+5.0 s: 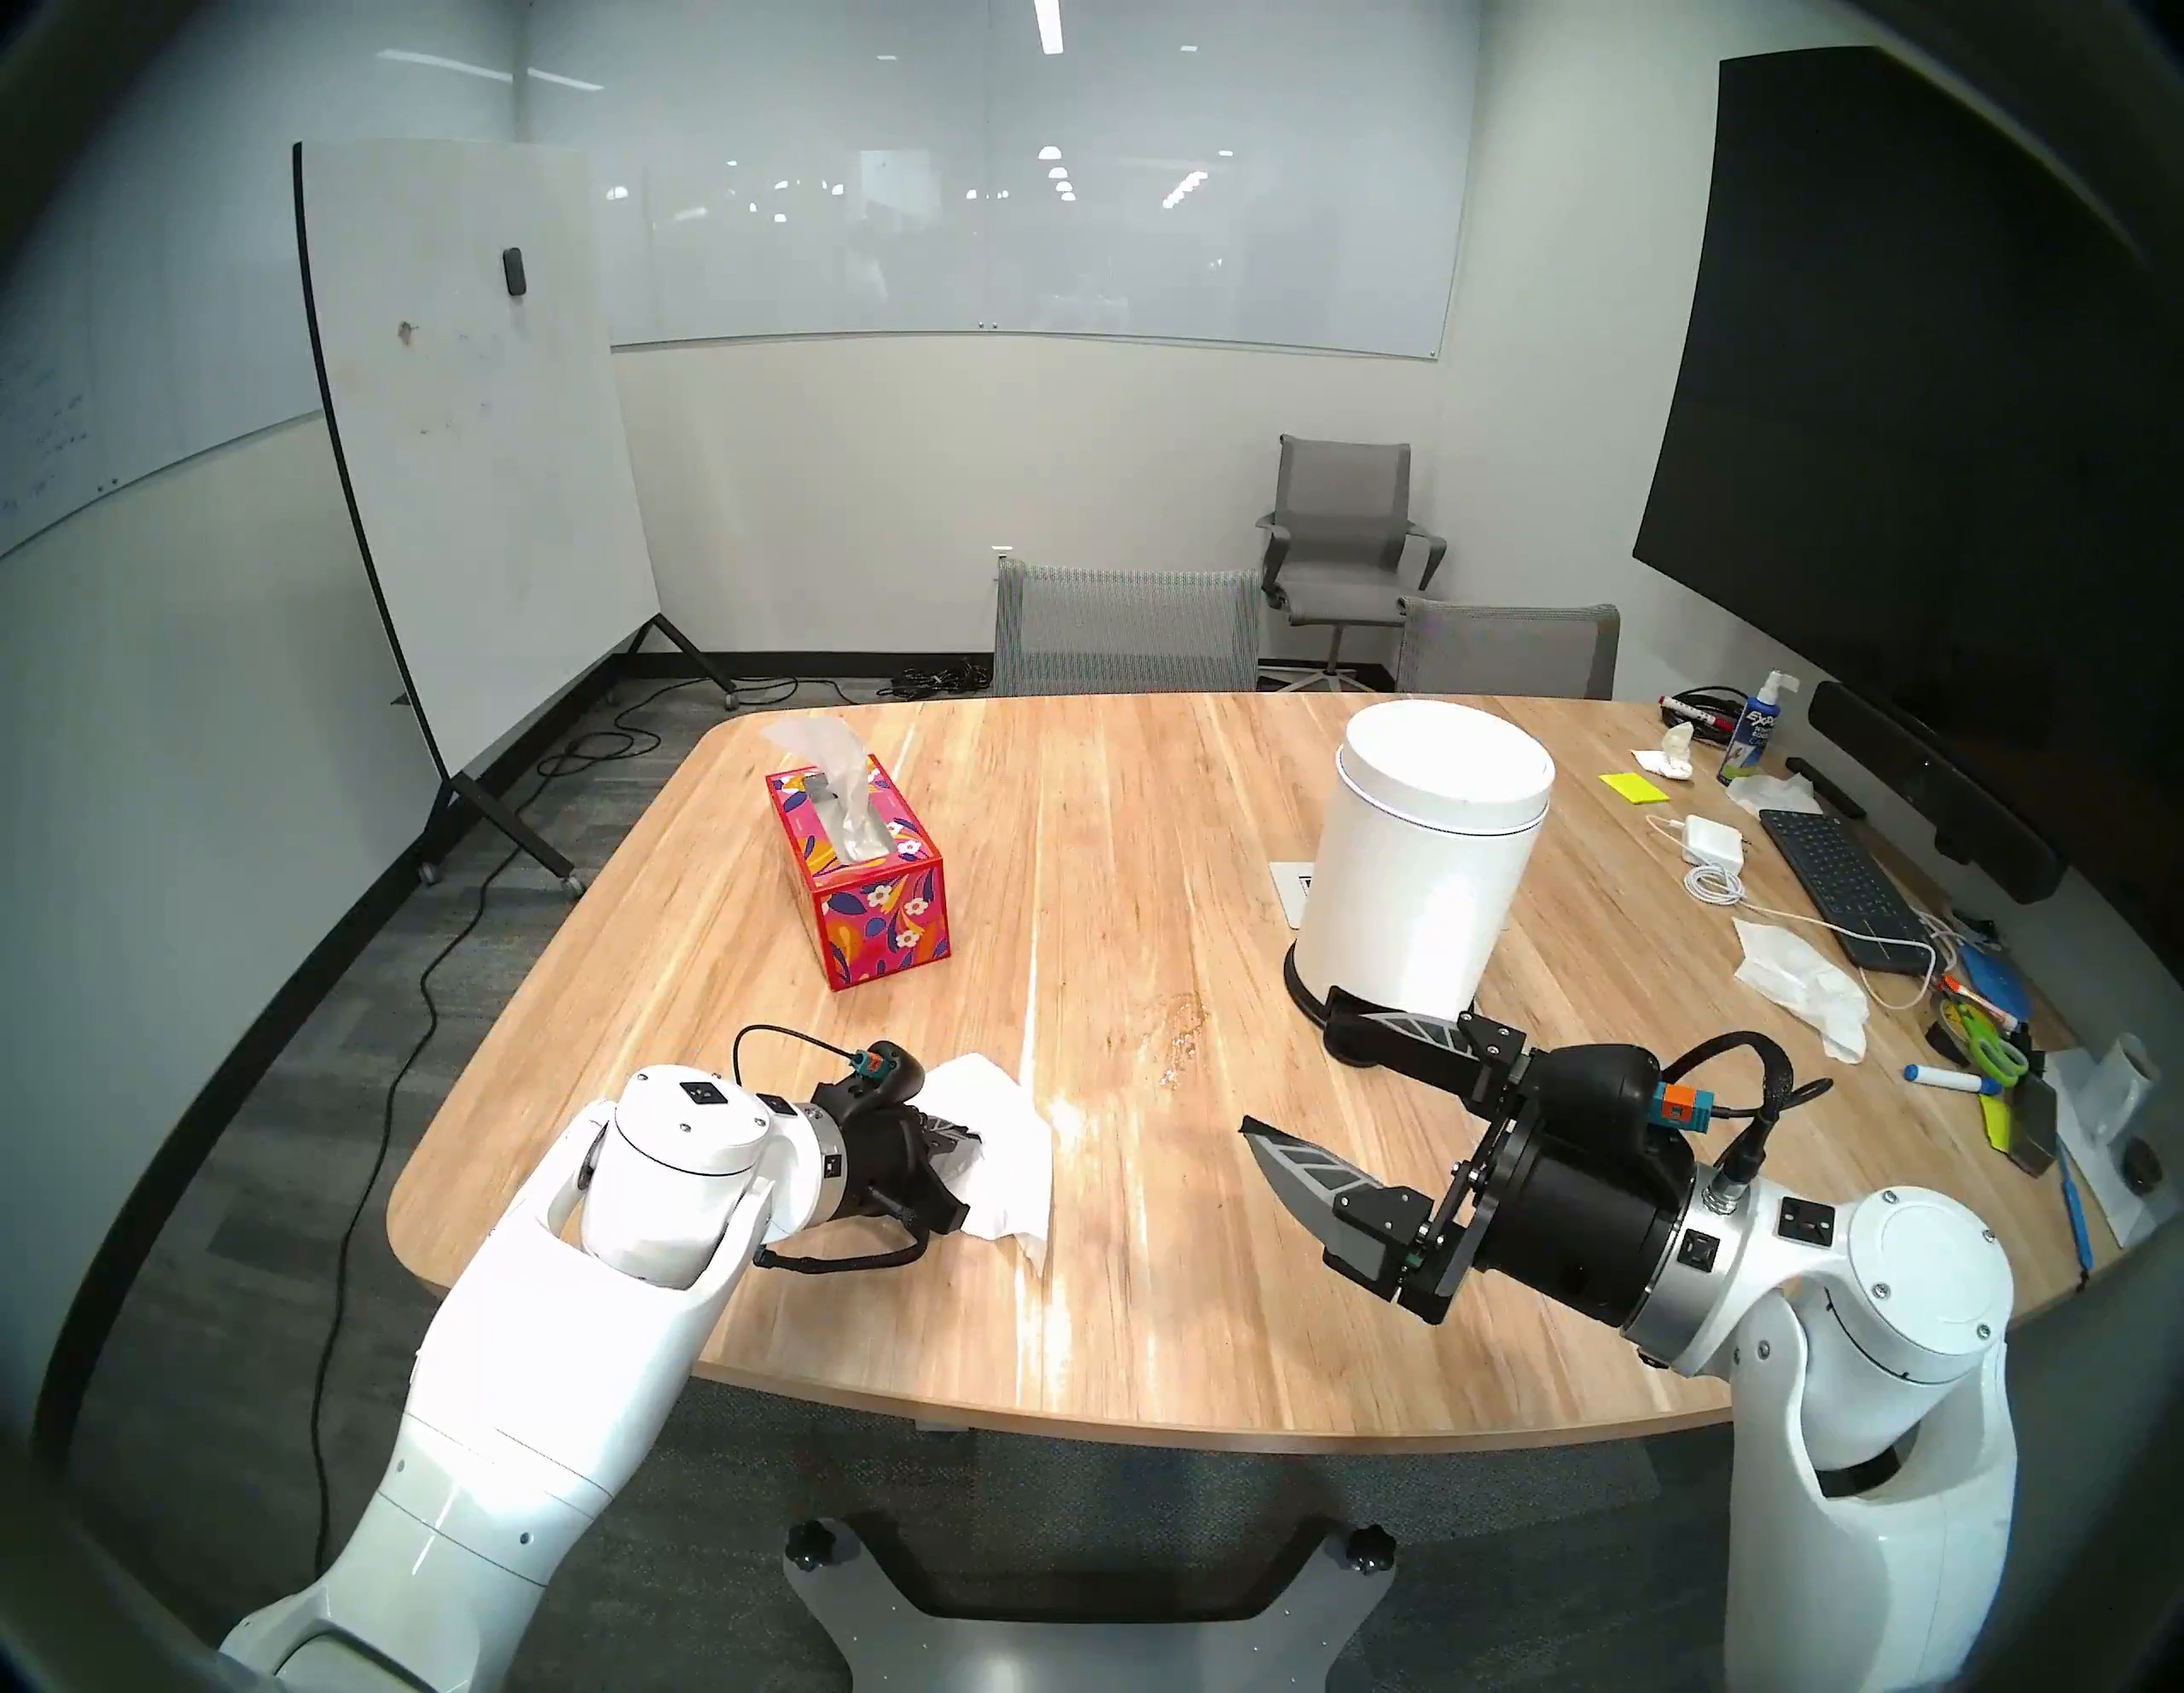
white tissue: (969, 1154) (967, 1143) (966, 1127) (963, 1105) (947, 1092) (917, 1090) (911, 1107) (945, 1122) (955, 1107) (936, 1080) (924, 1069)
robot's left gripper: (967, 1126)/(986, 1141) (978, 1132)/(980, 1134) (976, 1115)/(978, 1116) (972, 1099)/(975, 1101) (959, 1077)/(961, 1078) (925, 1075)/(928, 1076) (905, 1099)/(908, 1100) (949, 1119)/(952, 1122) (974, 1080)/(976, 1081) (959, 1038)/(961, 1040) (915, 1064)/(918, 1066)

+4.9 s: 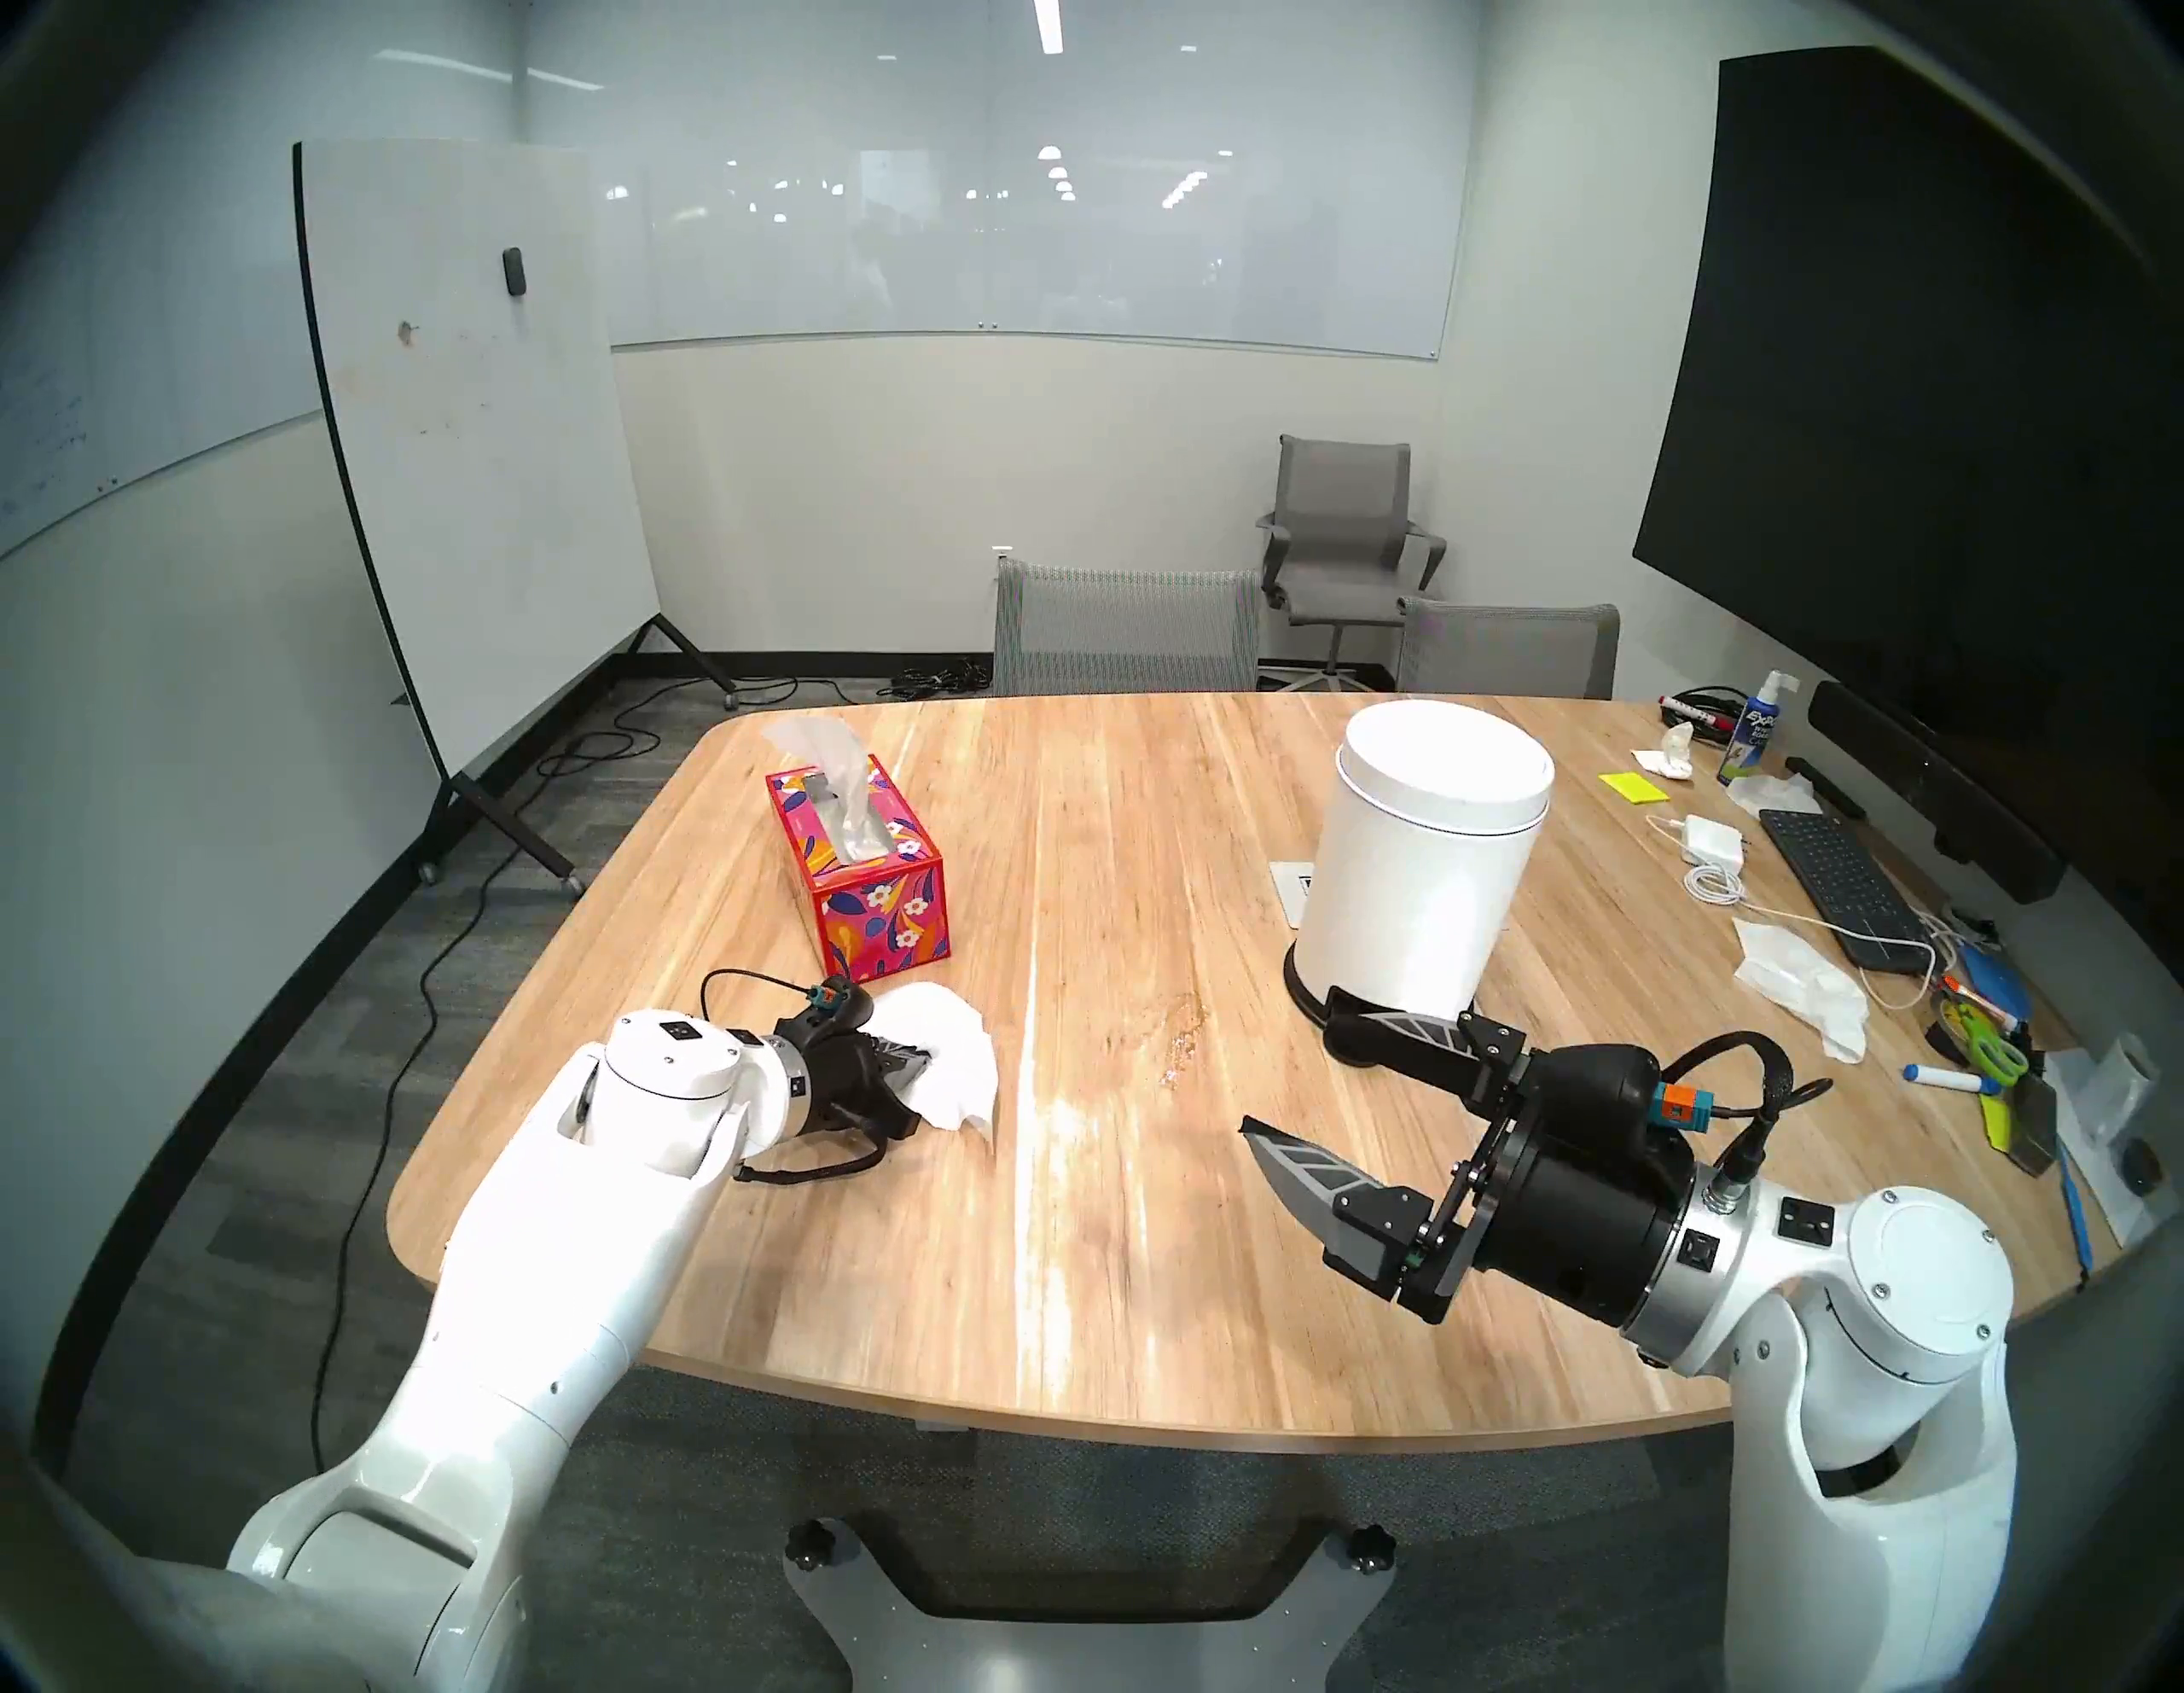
white tissue: (921, 1058) (936, 1114) (964, 1137) (1001, 1107) (1005, 1063) (960, 1044) (921, 1079) (914, 1111) (932, 1096) (933, 1063) (911, 1036)
robot's left gripper: (921, 1056)/(924, 1057) (920, 1106)/(923, 1108) (961, 1138)/(963, 1140) (994, 1096)/(997, 1098) (994, 1059)/(997, 1060) (936, 1036)/(939, 1037) (893, 1068)/(896, 1070) (910, 1100)/(913, 1102) (916, 1059)/(918, 1060) (925, 1018)/(928, 1020) (888, 997)/(891, 999)

